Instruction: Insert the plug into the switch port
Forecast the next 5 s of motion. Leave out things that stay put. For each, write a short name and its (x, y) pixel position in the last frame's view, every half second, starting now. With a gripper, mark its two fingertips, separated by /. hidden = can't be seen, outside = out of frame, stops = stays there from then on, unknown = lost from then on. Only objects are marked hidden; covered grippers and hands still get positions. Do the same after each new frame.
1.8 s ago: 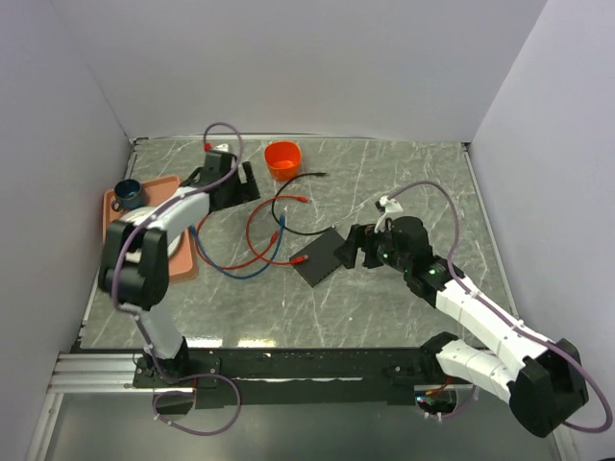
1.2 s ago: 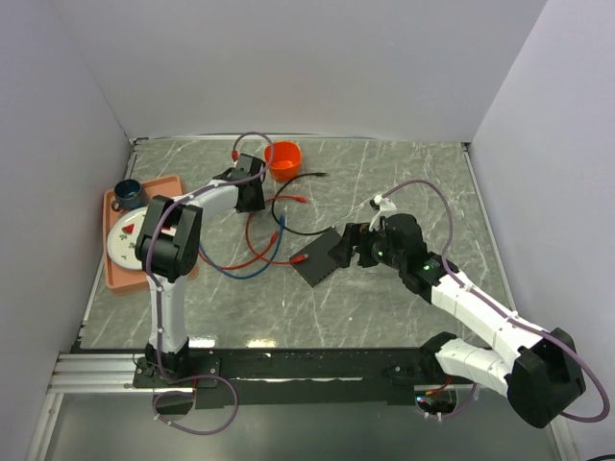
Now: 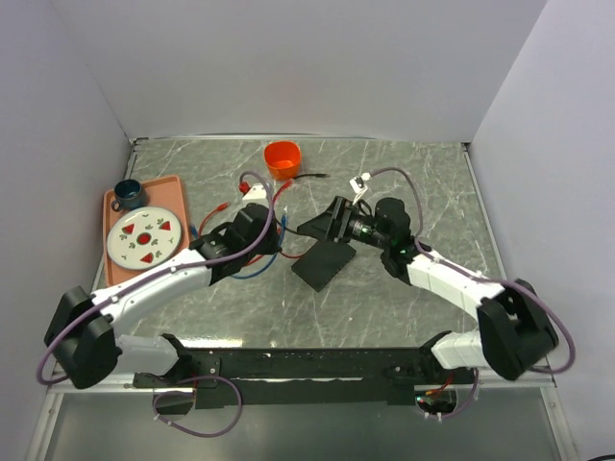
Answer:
red network cable: (286, 229) (293, 239) (294, 229) (295, 218) (312, 229) (345, 269) (353, 287) (354, 291) (361, 285) (376, 289) (378, 303)
robot's left gripper: (278, 236)/(278, 236) (255, 237)/(285, 234) (231, 217)/(254, 212) (247, 209)/(247, 209) (266, 171)/(266, 171) (309, 245)/(309, 245) (316, 248)/(316, 248) (320, 248)/(320, 248) (295, 243)/(323, 254) (301, 239)/(323, 260) (334, 249)/(347, 277)
robot's right gripper: (298, 228)/(311, 230) (290, 227)/(300, 233) (308, 234)/(324, 234) (317, 239)/(336, 238) (327, 237)/(345, 234) (322, 238)/(334, 235) (322, 245)/(332, 245) (318, 239)/(318, 239) (326, 247)/(326, 247) (345, 256)/(345, 256) (338, 285)/(338, 285)

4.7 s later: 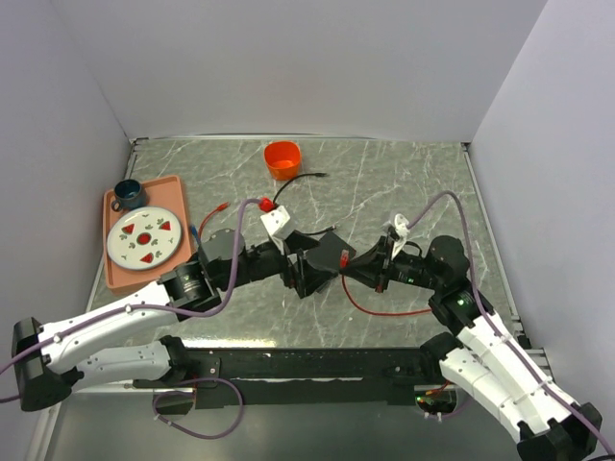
red network cable: (381, 296) (375, 307) (382, 302) (357, 268) (351, 255) (352, 254) (352, 254) (352, 254) (350, 256) (352, 260) (370, 267)
robot's left gripper: (319, 242)/(337, 270) (343, 255)/(352, 279) (352, 269)/(353, 269) (340, 238)/(340, 239) (334, 227)/(334, 227) (335, 226)/(335, 226) (335, 226)/(335, 226) (333, 228)/(334, 228) (332, 227)/(332, 227) (313, 224)/(346, 222) (271, 215)/(302, 212)
robot's right gripper: (339, 268)/(339, 268) (339, 290)/(339, 290) (338, 285)/(338, 285) (347, 264)/(365, 244) (346, 257)/(363, 240) (332, 251)/(343, 241) (333, 242)/(341, 237) (328, 244)/(332, 240) (328, 243)/(330, 242) (327, 248)/(330, 247) (344, 271)/(346, 270)

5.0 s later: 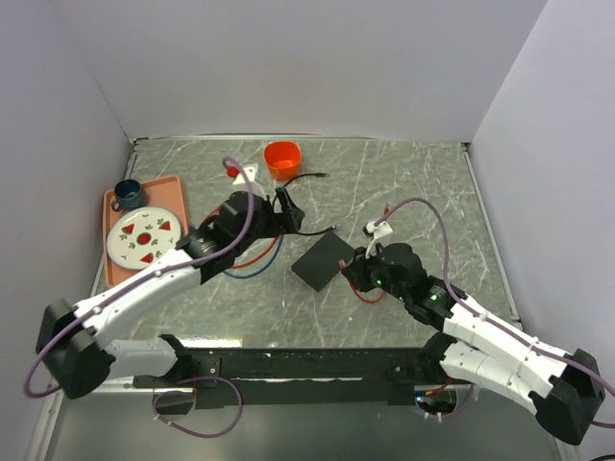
red network cable: (370, 266) (377, 287) (382, 299) (381, 295) (380, 295) (380, 295) (379, 295) (378, 295) (377, 295) stops
robot's left gripper: (271, 215)/(302, 212) (294, 243)/(321, 245) (304, 248)/(328, 252) (307, 250)/(330, 254) (309, 249)/(332, 253) stops
robot's right gripper: (344, 271)/(346, 270) (345, 300)/(347, 300) (333, 300)/(336, 299) (330, 292)/(333, 291) (329, 293)/(332, 292) (328, 292)/(331, 291) (328, 291)/(330, 290) (324, 293)/(326, 292) stops

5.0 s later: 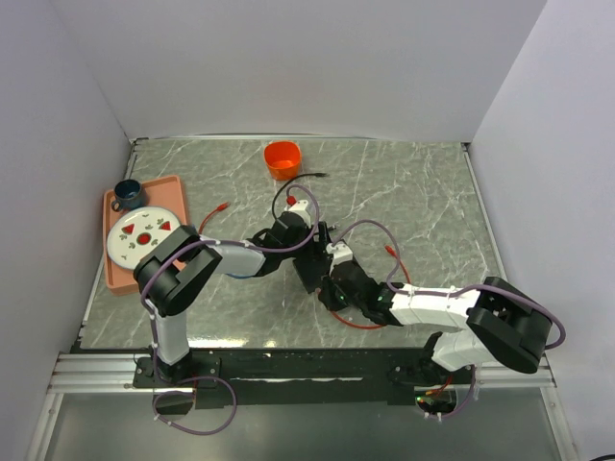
robot's left gripper: (314, 250)/(336, 251) (299, 256)/(322, 258) (296, 265)/(312, 267) (298, 265)/(313, 266) (299, 264)/(312, 266) (300, 264)/(313, 266) (301, 264)/(313, 266) (302, 264)/(313, 265) (302, 264)/(314, 265) (305, 264)/(315, 265) (307, 263)/(317, 265)
robot's right gripper: (321, 296)/(324, 295) (324, 295)/(326, 294) (327, 298)/(330, 296) (329, 307)/(331, 306) (328, 304)/(331, 303) (327, 302)/(330, 301) stops

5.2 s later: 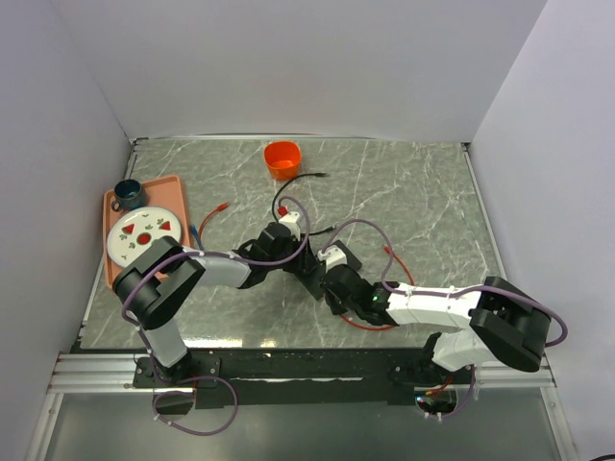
red network cable: (377, 298) (378, 297) (378, 294) (379, 292) (378, 289) (378, 287) (378, 286) (377, 278) stops
robot's left gripper: (308, 262)/(318, 264) (310, 261)/(319, 263) (310, 260)/(318, 262) (310, 258)/(318, 259) (310, 257)/(318, 258) (306, 254)/(314, 255) (302, 258)/(321, 259) (284, 269)/(310, 270) (252, 243)/(279, 239) (252, 224)/(275, 222) (277, 217)/(294, 218)
robot's right gripper: (328, 299)/(331, 297) (328, 296)/(330, 295) (327, 295)/(330, 293) (327, 290)/(330, 289) (327, 289)/(330, 287) (323, 285)/(325, 283) (326, 287)/(328, 285) (320, 280)/(342, 271) (320, 274)/(344, 265) (323, 277)/(348, 269) (325, 278)/(351, 269)

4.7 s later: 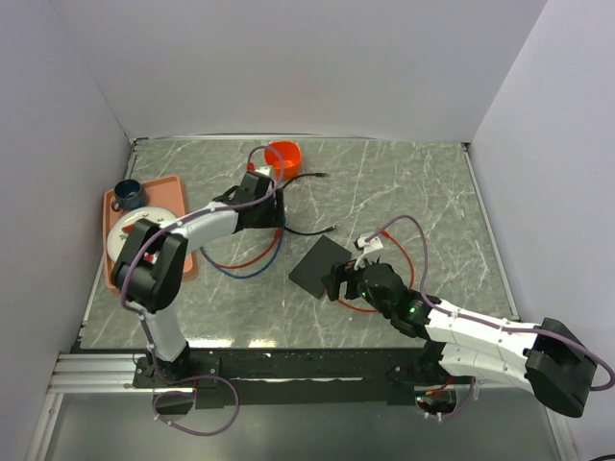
blue network cable: (239, 254) (239, 254) (245, 235) (263, 210) (284, 243) (296, 274) (299, 274) (318, 260) (330, 252) stops
black cable: (297, 205) (299, 204) (302, 205) (304, 206) (304, 206) (304, 206) (304, 206) (305, 202) (307, 197) stops
robot's left gripper: (264, 223)/(284, 221) (275, 220)/(289, 221) (283, 218)/(283, 218) (277, 127)/(277, 127) (307, 229)/(307, 230) (324, 253)/(324, 253) (326, 252)/(326, 252) (305, 229)/(315, 255) (307, 218)/(326, 240) (335, 222)/(349, 238) (348, 224)/(355, 231)
robot's right gripper: (323, 278)/(349, 269) (327, 277)/(353, 268) (329, 276)/(356, 268) (334, 271)/(361, 262) (333, 269)/(351, 241) (313, 280)/(327, 253) (309, 267)/(309, 267) (329, 250)/(329, 250) (340, 251)/(340, 251) stops

